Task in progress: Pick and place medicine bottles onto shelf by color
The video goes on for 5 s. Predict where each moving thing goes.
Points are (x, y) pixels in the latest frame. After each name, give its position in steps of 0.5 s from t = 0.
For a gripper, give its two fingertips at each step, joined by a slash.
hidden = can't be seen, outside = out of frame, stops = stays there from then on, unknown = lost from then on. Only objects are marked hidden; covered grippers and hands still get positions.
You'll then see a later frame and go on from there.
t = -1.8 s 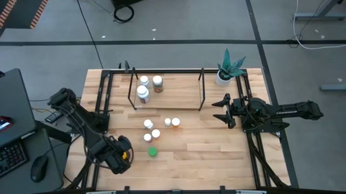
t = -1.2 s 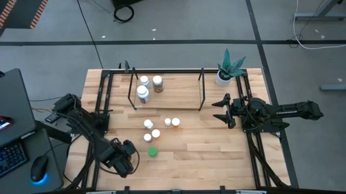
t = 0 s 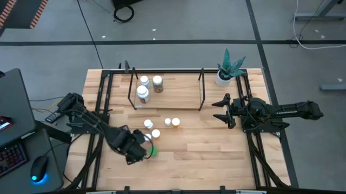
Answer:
brown bottle with yellow cap: hidden hidden (159, 112) (162, 102) hidden (158, 96) stops
robot's left gripper: (128, 140)/(133, 152) (142, 122)/(145, 134) (154, 104)/(156, 116) (160, 93)/(162, 104) (162, 88)/(163, 99) (160, 91)/(160, 101) (158, 91)/(159, 102) (157, 90)/(158, 102) (157, 90)/(158, 102) (156, 90)/(158, 103) (153, 88)/(154, 101)

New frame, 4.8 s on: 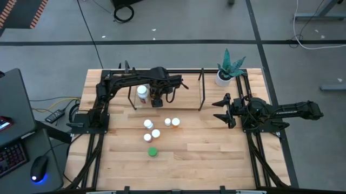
robot's left gripper: (153, 89)/(155, 101) (153, 87)/(154, 100) (151, 83)/(154, 97) (158, 98)/(160, 113) (152, 111)/(153, 123) (147, 116)/(148, 127) (145, 114)/(145, 124) (140, 108)/(141, 119) (133, 101)/(135, 111) (130, 101)/(131, 109) (132, 103)/(134, 110)
robot's right gripper: (213, 115)/(212, 104) (213, 115)/(212, 104) (213, 115)/(212, 104) (213, 115)/(212, 104) (213, 114)/(212, 104) (213, 114)/(212, 104) (213, 114)/(212, 104) (217, 106)/(215, 96) (194, 98)/(195, 89) (175, 111)/(177, 101) (172, 122)/(172, 111)

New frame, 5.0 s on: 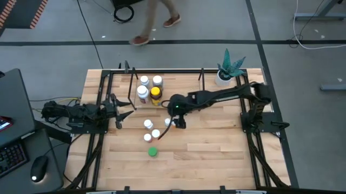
robot's right gripper: (172, 122)/(172, 111) (173, 130)/(171, 117) (176, 129)/(174, 118) (175, 130)/(173, 119) (175, 130)/(174, 121) (174, 129)/(173, 121) (174, 128)/(173, 122) (177, 127)/(175, 121) (176, 122)/(175, 116) (172, 107)/(171, 100) (169, 93)/(169, 87)

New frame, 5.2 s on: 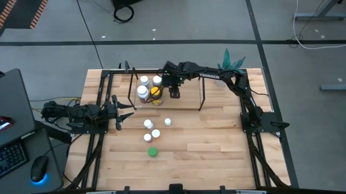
robot's right gripper: (169, 92)/(169, 86) (173, 94)/(173, 88) (174, 95)/(175, 86) (171, 93)/(171, 82) (171, 88)/(172, 76) (176, 87)/(177, 75) (182, 92)/(184, 81) (182, 94)/(184, 83) (181, 90)/(183, 80) (181, 96)/(182, 87) (181, 99)/(183, 90)

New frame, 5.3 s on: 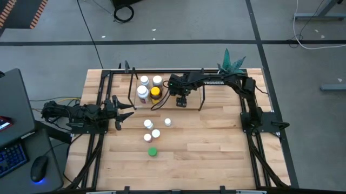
robot's right gripper: (179, 101)/(180, 92) (174, 98)/(176, 89) (171, 96)/(173, 88) (173, 96)/(174, 87) (169, 111)/(169, 102) (164, 124)/(162, 114) (159, 131)/(157, 120) (159, 134)/(156, 123) (162, 127)/(159, 116) (164, 125)/(162, 113) (168, 122)/(167, 110)

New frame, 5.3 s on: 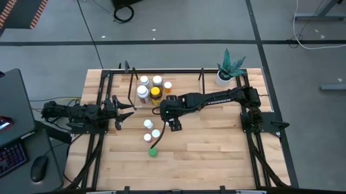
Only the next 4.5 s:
robot's right gripper: (168, 122)/(166, 110) (167, 122)/(166, 110) (167, 122)/(166, 111) (167, 123)/(166, 112) (166, 128)/(164, 117) (166, 126)/(165, 118) (168, 122)/(168, 116) (169, 106)/(169, 100) (175, 88)/(178, 82) (177, 87)/(179, 82)

